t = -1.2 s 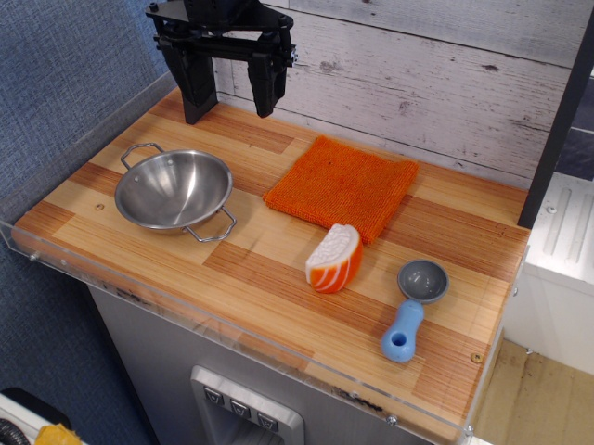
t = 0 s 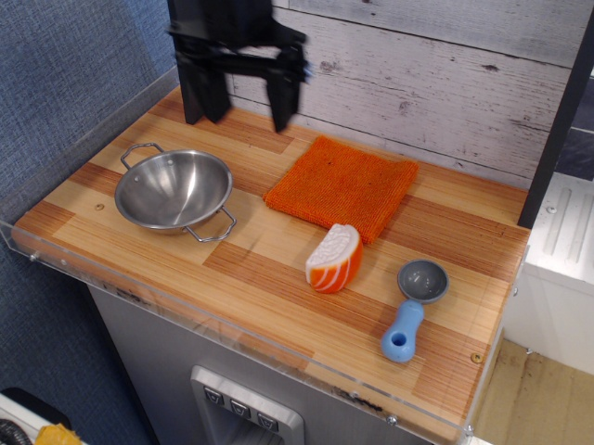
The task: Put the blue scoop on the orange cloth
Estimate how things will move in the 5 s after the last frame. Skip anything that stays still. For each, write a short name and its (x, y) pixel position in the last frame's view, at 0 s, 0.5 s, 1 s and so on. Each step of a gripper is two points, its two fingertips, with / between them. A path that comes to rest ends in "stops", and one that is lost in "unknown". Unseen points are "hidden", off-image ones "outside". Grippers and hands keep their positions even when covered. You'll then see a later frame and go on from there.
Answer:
blue scoop with gray bowl: (414, 308) (414, 308) (414, 308) (414, 308) (414, 308) (405, 301) (394, 280) (380, 204) (347, 123) (339, 126) (343, 158)
black robot gripper: (215, 121)/(280, 132) (270, 168)/(338, 184) (321, 212)/(390, 234) (364, 266)/(434, 297) (378, 305)/(446, 342) (371, 310)/(421, 338) (370, 296)/(405, 316) (356, 218)/(393, 234) (325, 141)/(360, 151) (318, 142)/(349, 152) (323, 172)/(352, 183)

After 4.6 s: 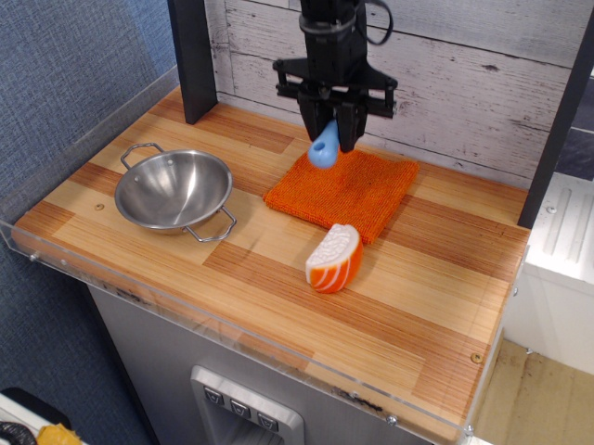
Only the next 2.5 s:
blue scoop with gray bowl: (337, 127) (342, 161) (340, 177) (338, 189) stops
black robot gripper: (316, 143)/(347, 152) (322, 175)/(353, 187) (316, 190)/(358, 207) (311, 195)/(364, 214) (295, 141)/(355, 154) (262, 93)/(323, 102)

